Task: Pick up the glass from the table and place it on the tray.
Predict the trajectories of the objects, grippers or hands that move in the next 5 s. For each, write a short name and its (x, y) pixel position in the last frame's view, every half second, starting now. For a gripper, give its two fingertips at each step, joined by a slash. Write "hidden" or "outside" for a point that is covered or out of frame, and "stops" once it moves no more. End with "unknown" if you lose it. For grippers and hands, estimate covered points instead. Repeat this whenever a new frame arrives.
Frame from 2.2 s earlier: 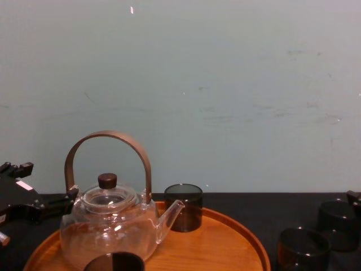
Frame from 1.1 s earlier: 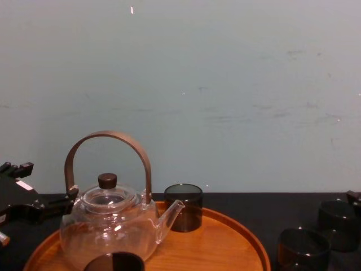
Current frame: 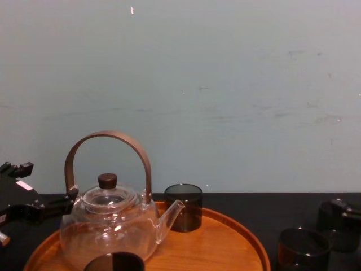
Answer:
right gripper: (333, 205)/(360, 178) (315, 232)/(356, 201) (312, 255)/(351, 224) (308, 270)/(348, 244) (307, 270)/(346, 245) (300, 263)/(338, 238) (285, 263)/(323, 237) (276, 265)/(313, 240) (274, 264)/(310, 241) (274, 263)/(308, 242) (274, 255)/(307, 235)

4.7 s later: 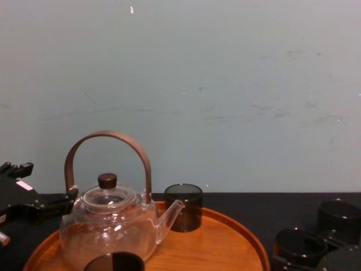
smoked glass cup: (300, 253) (300, 245) (276, 239) (245, 234) (221, 238) (202, 247) (188, 258) (182, 263) (182, 265) (182, 267) (182, 268)
right gripper: (274, 262)/(307, 242) (274, 251)/(307, 231) (249, 244)/(283, 222) (218, 238)/(252, 213) (193, 244)/(228, 215) (174, 258)/(210, 226) (159, 270)/(197, 238) (153, 270)/(190, 245) (153, 270)/(190, 249) (153, 270)/(190, 253) (153, 270)/(190, 256)

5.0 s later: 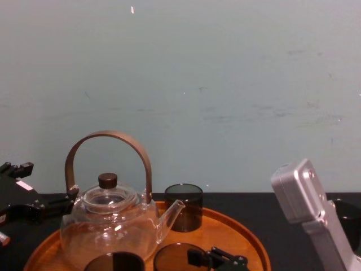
right gripper: (153, 270)/(190, 256) (150, 270)/(187, 260) (147, 270)/(186, 263) (145, 270)/(188, 269) (151, 270)/(194, 260) (157, 270)/(200, 251) (183, 267)/(225, 243) (238, 258)/(277, 234) (294, 249)/(330, 225) (330, 242)/(360, 219) (339, 237)/(360, 215)

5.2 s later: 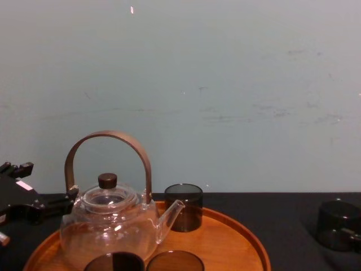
smoked glass cup: (340, 226) (340, 226) (340, 226) (338, 224) (336, 223) (334, 222) (327, 218) (304, 209) (267, 207) (242, 213) (232, 221)
right gripper: (342, 235)/(360, 213) (335, 234)/(360, 212) (335, 232)/(360, 211) (324, 228)/(354, 211) (314, 224)/(347, 212) (311, 223)/(344, 212) (306, 219)/(336, 208) (281, 211)/(311, 197) (244, 210)/(274, 194) (219, 217)/(249, 199) (209, 224)/(240, 207)

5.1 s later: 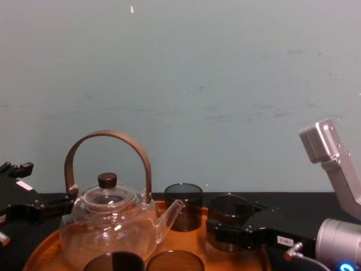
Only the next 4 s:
smoked glass cup: (230, 223) (226, 231) stops
right gripper: (208, 226)/(239, 209) (202, 234)/(232, 216) (202, 234)/(232, 216) (204, 236)/(236, 218) (227, 246)/(258, 225) (273, 231)/(307, 214) (331, 204)/(360, 187) (334, 204)/(360, 187) (337, 203)/(360, 186)

